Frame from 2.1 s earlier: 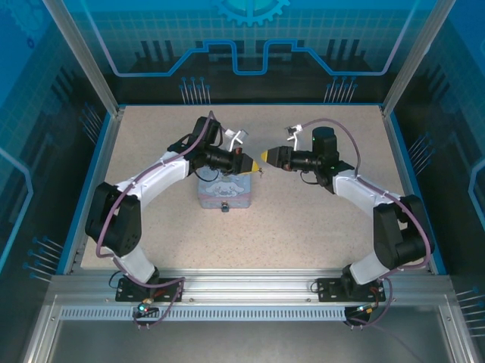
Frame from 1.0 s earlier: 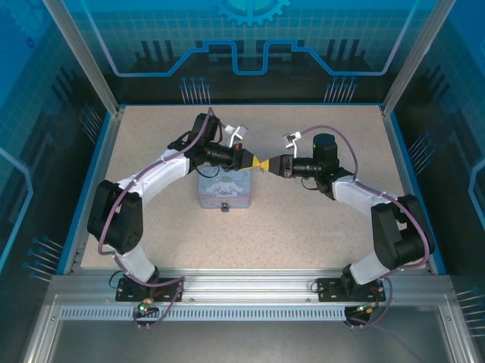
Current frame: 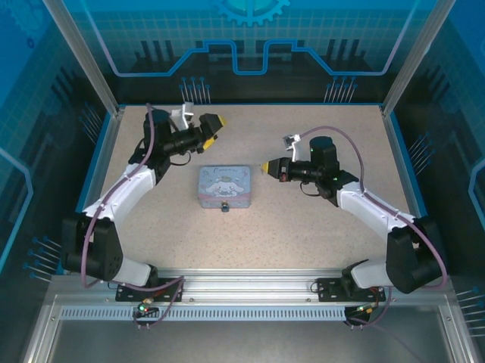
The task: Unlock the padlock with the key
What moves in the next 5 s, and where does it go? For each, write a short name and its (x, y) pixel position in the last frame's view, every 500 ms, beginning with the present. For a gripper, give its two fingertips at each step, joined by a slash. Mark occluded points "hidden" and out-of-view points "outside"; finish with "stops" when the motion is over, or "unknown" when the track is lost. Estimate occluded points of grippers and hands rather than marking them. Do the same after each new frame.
small metal key: (261, 167) (253, 162) (252, 157) (246, 158) (242, 158) hidden hidden (321, 204) (329, 204) hidden hidden
robot's left gripper: (217, 136)/(226, 123) (210, 147)/(217, 127) (234, 156)/(241, 143) (242, 158)/(247, 147) (243, 156)/(246, 150) (244, 153)/(245, 153) (245, 151)/(245, 151) (242, 150)/(243, 148) (226, 158)/(241, 145) stops
robot's right gripper: (264, 167)/(264, 167) (258, 163)/(258, 163) (256, 159)/(256, 159) (250, 159)/(250, 159) (247, 160)/(247, 160) (248, 159)/(248, 159) (243, 162)/(253, 155) (279, 154)/(293, 154) (322, 186)/(335, 193) (326, 204)/(334, 210) (331, 197)/(341, 207)

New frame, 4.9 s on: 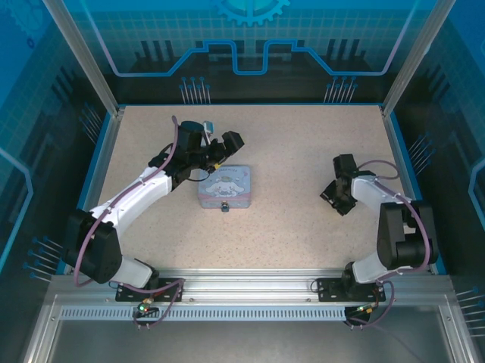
robot's left gripper: (226, 158)/(242, 144) (228, 159)/(245, 144) (231, 159)/(247, 145) (232, 160)/(248, 145) (234, 161)/(250, 147) (234, 161)/(251, 147) (234, 161)/(251, 147) (234, 161)/(251, 147) (234, 161)/(251, 147) (234, 161)/(251, 148) (237, 164)/(254, 151)
robot's right gripper: (327, 199)/(337, 208) (331, 199)/(340, 209) (334, 202)/(339, 207) (312, 195)/(312, 195) (282, 222)/(293, 224) (288, 212)/(298, 213) (288, 217)/(298, 217) (287, 220)/(294, 219) (290, 220)/(291, 220) (289, 209)/(289, 209) (280, 196)/(280, 196)

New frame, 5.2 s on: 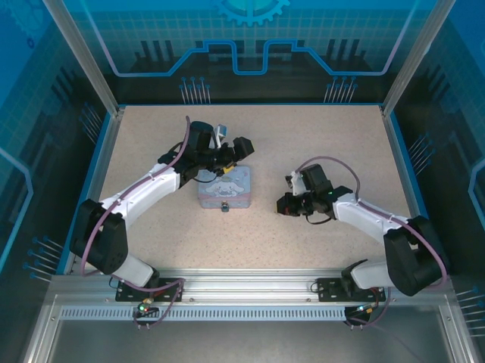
robot's right gripper: (277, 208)/(277, 208) (278, 215)/(288, 215) (267, 220)/(278, 217) (270, 222)/(275, 219) (270, 222)/(276, 220) (274, 220)/(274, 220) (276, 213)/(276, 213) (274, 215)/(285, 214) (279, 220)/(290, 221) (279, 220)/(288, 222) (279, 214)/(289, 217)

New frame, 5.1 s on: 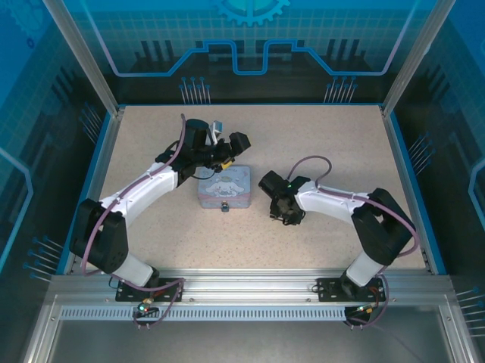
small metal key: (275, 219) (274, 209) (274, 199) (273, 190) (262, 187) (260, 183) (262, 181) (262, 180) (263, 178) (256, 168) (249, 160)
robot's left gripper: (234, 159)/(250, 145) (232, 158)/(247, 144) (230, 160)/(245, 145) (230, 167)/(245, 153) (250, 167)/(258, 156) (259, 171)/(263, 165) (262, 172)/(264, 169) (263, 173)/(264, 171) (263, 171)/(263, 171) (254, 160)/(254, 160) (247, 153)/(247, 152)
robot's right gripper: (279, 215)/(289, 218) (277, 217)/(284, 219) (280, 217)/(280, 217) (273, 194)/(273, 194) (263, 191)/(263, 191) (260, 186)/(260, 186) (262, 183)/(262, 183) (262, 183)/(262, 183) (263, 183)/(266, 183) (287, 180)/(294, 183) (267, 164)/(272, 170)

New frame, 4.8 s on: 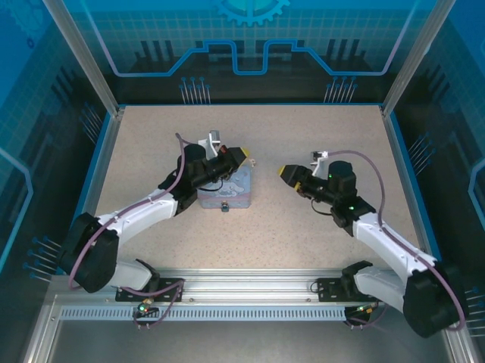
small metal key: (252, 161) (246, 160) (244, 159) (242, 158) (242, 157) (241, 159) (240, 160) (239, 160) (239, 159) (239, 159) hidden
robot's left gripper: (248, 153)/(248, 153) (242, 154)/(242, 154) (238, 153)/(238, 153) stops
robot's right gripper: (279, 170)/(286, 176) (255, 153)/(259, 158) (245, 153)/(248, 157) (242, 152)/(244, 155) (240, 154)/(242, 157) (241, 157)/(242, 159) (241, 158)/(242, 159) (241, 158)/(242, 160) (242, 157)/(243, 159) (240, 156)/(241, 158) (240, 157)/(240, 157)

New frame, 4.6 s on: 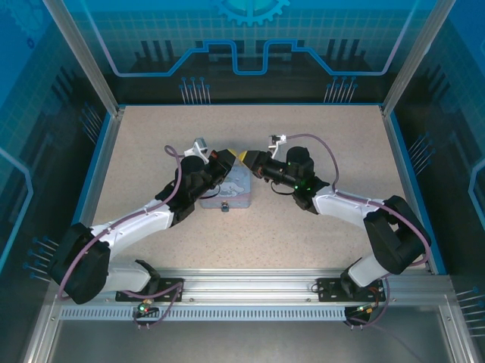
blue cartoon tin box: (224, 187) (224, 187) (224, 187) (224, 187) (225, 186) (228, 181) (230, 176) stops
small padlock: (225, 207) (225, 207) (225, 207) (225, 207) (225, 207) hidden hidden hidden (229, 191) stops
robot's left gripper: (235, 153)/(235, 153) (234, 153)/(234, 153) (213, 157)/(224, 141) (208, 212)/(225, 205) (212, 216)/(229, 215) (214, 208)/(231, 209) (228, 197)/(242, 197) (232, 194)/(241, 192) (234, 197)/(242, 194) (233, 196)/(239, 193) (235, 194)/(236, 193)
robot's right gripper: (240, 156)/(241, 158) (240, 157)/(240, 157) (246, 162)/(246, 162) (240, 153)/(240, 153) (230, 176)/(230, 176) (226, 173)/(226, 173) (231, 169)/(231, 169) stops

